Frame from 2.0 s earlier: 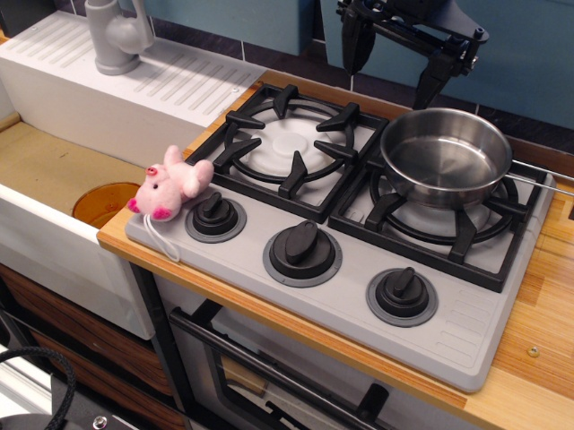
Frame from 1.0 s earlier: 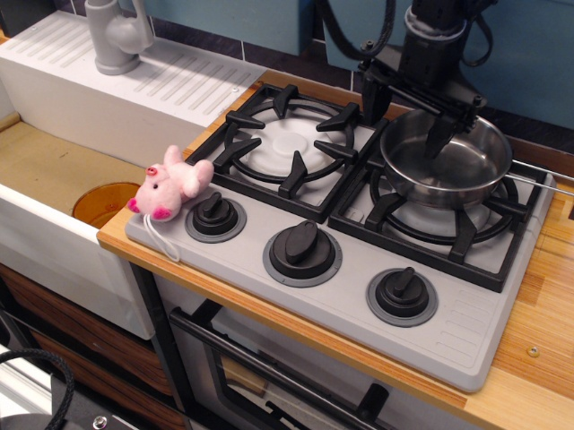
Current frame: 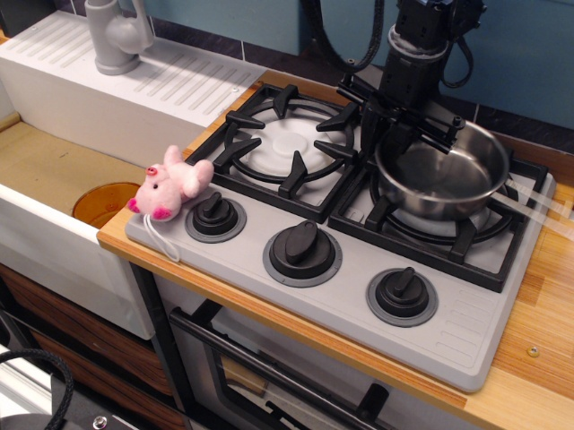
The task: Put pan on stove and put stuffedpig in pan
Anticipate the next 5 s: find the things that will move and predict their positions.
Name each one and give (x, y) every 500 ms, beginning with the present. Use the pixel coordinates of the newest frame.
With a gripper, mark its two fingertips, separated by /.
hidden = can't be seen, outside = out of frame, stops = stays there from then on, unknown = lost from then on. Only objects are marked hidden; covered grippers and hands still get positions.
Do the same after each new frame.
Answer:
steel pan with wire handle: (445, 169) (436, 149) (419, 115) (352, 81) (302, 81) (279, 96) (298, 110) (297, 116) stops
black robot gripper: (369, 155)/(384, 164) (368, 121)/(381, 129) (360, 72)/(372, 80) (293, 45)/(305, 52) (245, 47)/(256, 55) (227, 68)/(239, 75) (248, 86)/(260, 93) (240, 72)/(273, 99) (237, 45)/(281, 81) (219, 44)/(263, 80) (186, 43)/(232, 79)

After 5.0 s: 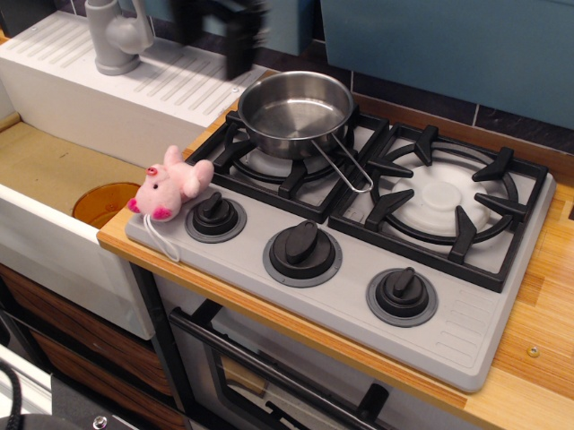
pink stuffed pig: (171, 185) (171, 185) (171, 185) (169, 183) (165, 179) (163, 171) (143, 123) (208, 61) (281, 59) (297, 66) (312, 105)
black robot gripper: (186, 43)/(232, 79) (153, 87)/(199, 123) (123, 136)/(169, 176) (128, 154)/(175, 192) (148, 167)/(194, 200) (156, 165)/(186, 188) (143, 118)/(166, 135) (210, 59)/(232, 75) (280, 56)/(304, 72) (285, 55)/(318, 76) (265, 49)/(314, 87)

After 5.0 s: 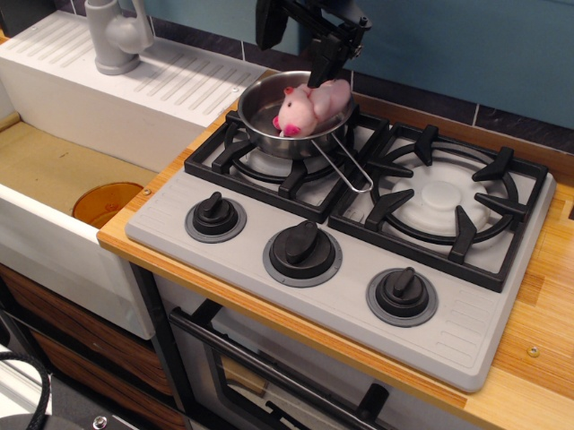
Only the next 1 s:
black robot gripper: (265, 49)/(314, 87) (259, 42)/(315, 75) (250, 22)/(314, 39)

